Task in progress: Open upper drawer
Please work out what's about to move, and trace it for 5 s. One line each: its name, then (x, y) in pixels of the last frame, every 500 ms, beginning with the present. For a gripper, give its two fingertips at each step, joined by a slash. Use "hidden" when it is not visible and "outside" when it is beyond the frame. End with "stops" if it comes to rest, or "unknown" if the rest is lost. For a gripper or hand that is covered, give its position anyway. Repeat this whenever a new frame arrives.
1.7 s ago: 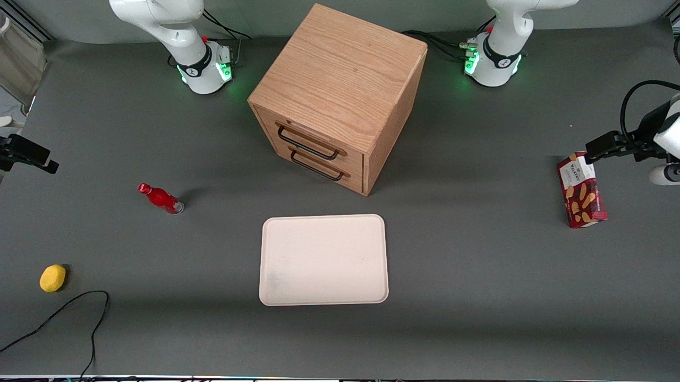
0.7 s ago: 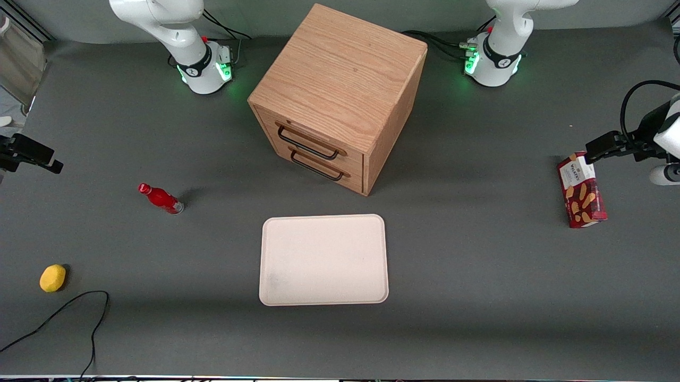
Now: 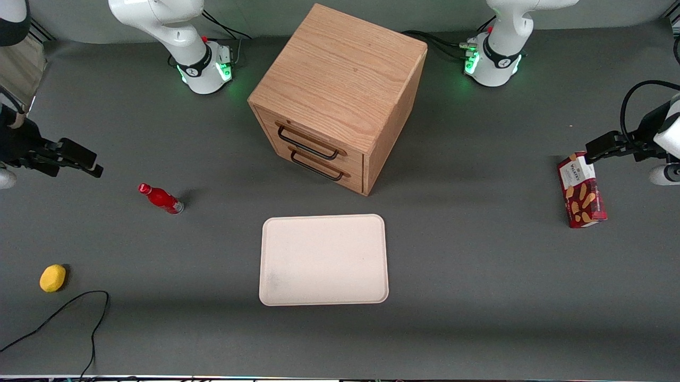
gripper: (60, 173)/(100, 174) (93, 181)/(134, 171) (159, 181)/(200, 164) (209, 165)/(245, 141) (228, 158)/(261, 130) (247, 154)/(278, 125) (264, 160)/(291, 130) (268, 161)/(292, 128) (274, 156)/(295, 122) stops

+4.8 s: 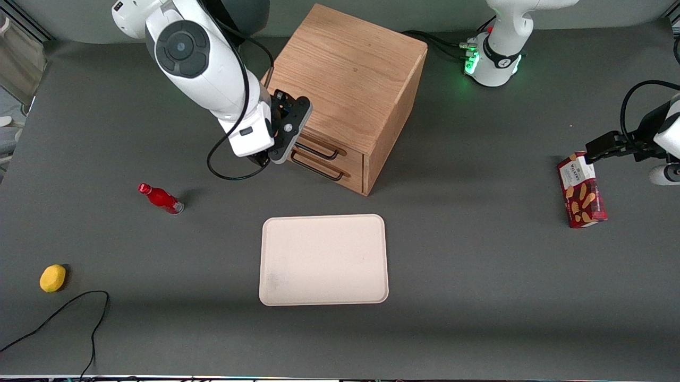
wooden upper drawer with black handle: (333, 103) (333, 103) (333, 103) (333, 103) (333, 103) (333, 103) (332, 103) (331, 105) (328, 109) (326, 114) (323, 118)
gripper: (274, 156)/(293, 122) (276, 162)/(294, 129) (282, 170)/(300, 138) (287, 175)/(304, 145) (289, 175)/(306, 146) (290, 177)/(307, 148) (291, 180)/(308, 151) (290, 184)/(307, 156) (287, 188)/(303, 160) (285, 191)/(302, 163) (276, 195)/(294, 167)

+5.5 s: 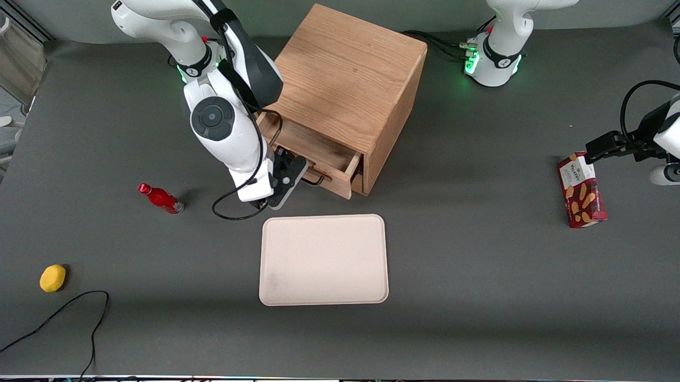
wooden upper drawer with black handle: (320, 124) (317, 128) (312, 135) (309, 140) (305, 147) (302, 153) (300, 157) (297, 162) (295, 164) (291, 171) (290, 173)
gripper: (269, 201)/(289, 173) (270, 208)/(290, 181) (263, 215)/(283, 187) (261, 223)/(281, 195) (256, 233)/(276, 204) (251, 239)/(271, 209) (246, 243)/(267, 214) (240, 247)/(261, 219) (238, 250)/(260, 221) (231, 256)/(253, 226) (229, 260)/(251, 231)

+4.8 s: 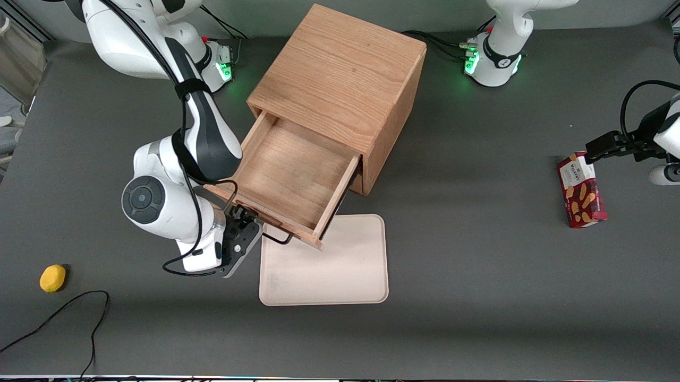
gripper: (232, 257)/(254, 228) (226, 262)/(248, 233) (226, 262)/(248, 233) (225, 263)/(246, 233) (224, 263)/(245, 233) (218, 261)/(241, 229) (206, 248)/(230, 214) (179, 225)/(209, 189) (141, 205)/(176, 169) (109, 181)/(151, 162) (73, 166)/(113, 161)

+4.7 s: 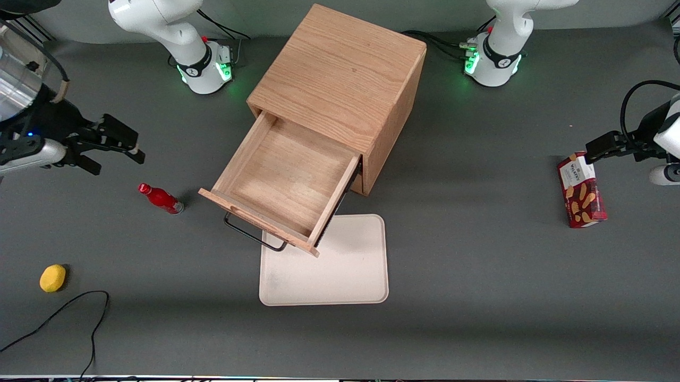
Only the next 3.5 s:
gripper: (102, 171)/(142, 161) (53, 164)/(93, 164) (53, 158)/(89, 166) (33, 161)/(69, 167) (26, 165)/(65, 167) stops

